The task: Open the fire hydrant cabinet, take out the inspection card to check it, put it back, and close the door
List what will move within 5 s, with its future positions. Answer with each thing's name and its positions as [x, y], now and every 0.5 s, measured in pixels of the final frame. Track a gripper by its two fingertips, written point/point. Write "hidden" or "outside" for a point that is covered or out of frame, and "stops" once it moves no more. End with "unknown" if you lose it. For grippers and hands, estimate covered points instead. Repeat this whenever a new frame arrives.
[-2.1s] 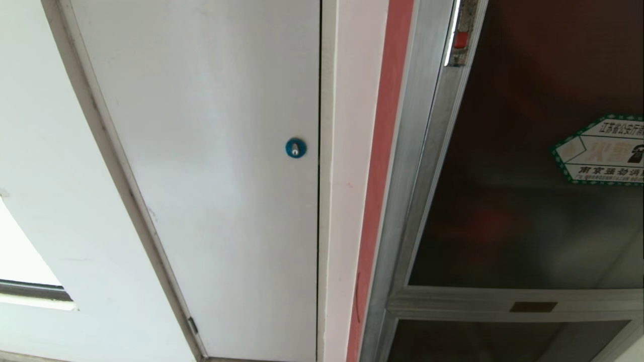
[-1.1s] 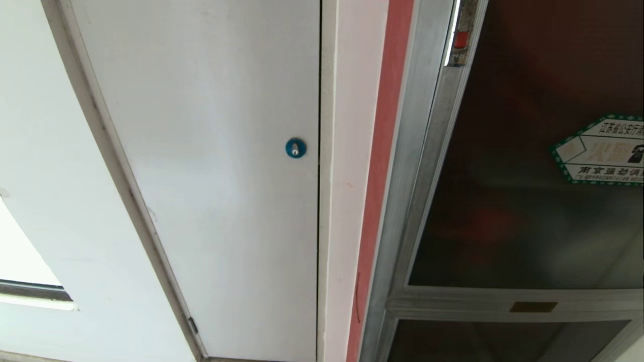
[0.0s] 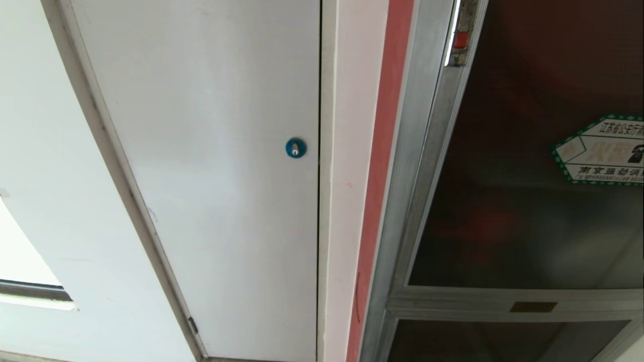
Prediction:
right gripper: outside outside outside [536, 88]/[540, 84] [494, 28]/[498, 25] [474, 20]/[478, 17] [461, 36]/[465, 33] [458, 40]/[462, 38] [455, 42]/[459, 39] [462, 48]/[466, 46] [470, 55]/[474, 53]

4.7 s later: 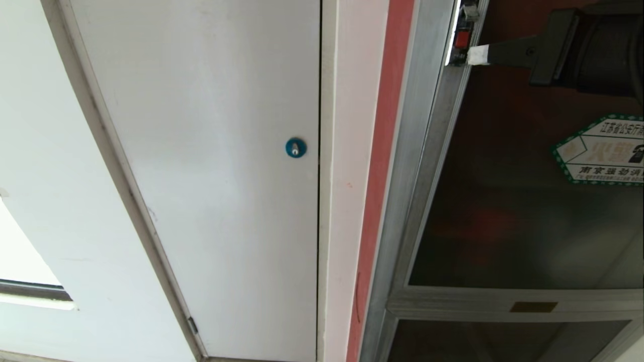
right gripper: [468, 56]/[472, 54] [473, 53]/[477, 51] [463, 42]/[491, 38] [453, 30]/[506, 24] [444, 20]/[519, 12] [434, 16]/[517, 9] [442, 13]/[504, 7] [454, 12]/[489, 7] [463, 12]/[483, 7] [469, 14]/[491, 9] [469, 22]/[504, 16]

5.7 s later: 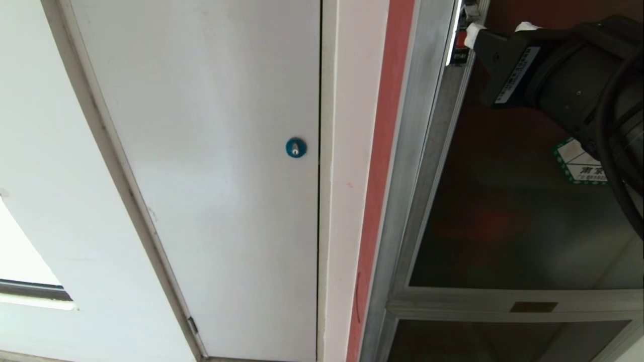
metal-framed glass cabinet door: [539, 156] [539, 156] [539, 156] [539, 156] [539, 156] [540, 156] [544, 158] [549, 163] stops
right gripper: [470, 34]/[523, 27] [445, 23]/[526, 17] [436, 22]/[519, 16] [452, 21]/[505, 17] [457, 12]/[484, 9] [463, 9]/[483, 6] [476, 6]/[495, 3] [490, 6]/[509, 3] [496, 7]/[515, 4] [493, 15]/[528, 11] [485, 35]/[556, 27]

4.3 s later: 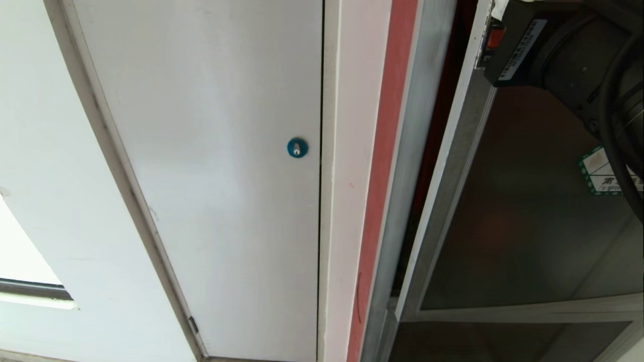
right gripper: [498, 9]/[518, 6] [485, 28]/[547, 21] [485, 47]/[574, 38] outside outside outside outside outside outside outside outside

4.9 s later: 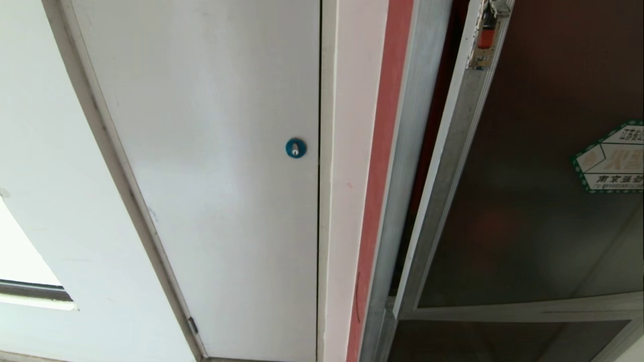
left gripper: outside outside outside outside [72, 332]/[75, 337] [198, 259]/[198, 264] [292, 222]/[292, 226] [344, 216]/[344, 219] [382, 221]/[382, 225] [402, 220]/[402, 224] [410, 215]/[410, 219]

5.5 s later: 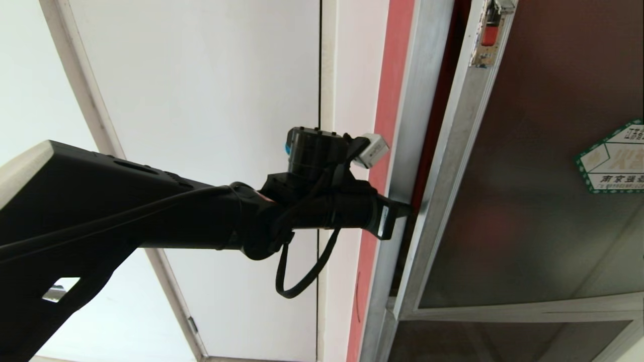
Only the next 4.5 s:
metal-framed glass cabinet door: [550, 165] [557, 172] [570, 199] [591, 255] [612, 306] [633, 341] hidden hidden hidden hidden
left gripper: [420, 209]/[420, 213] [436, 218]/[436, 222] [469, 240]/[469, 244] [526, 282]/[527, 287] [567, 313]/[570, 318] outside outside outside outside [314, 252]/[314, 257]

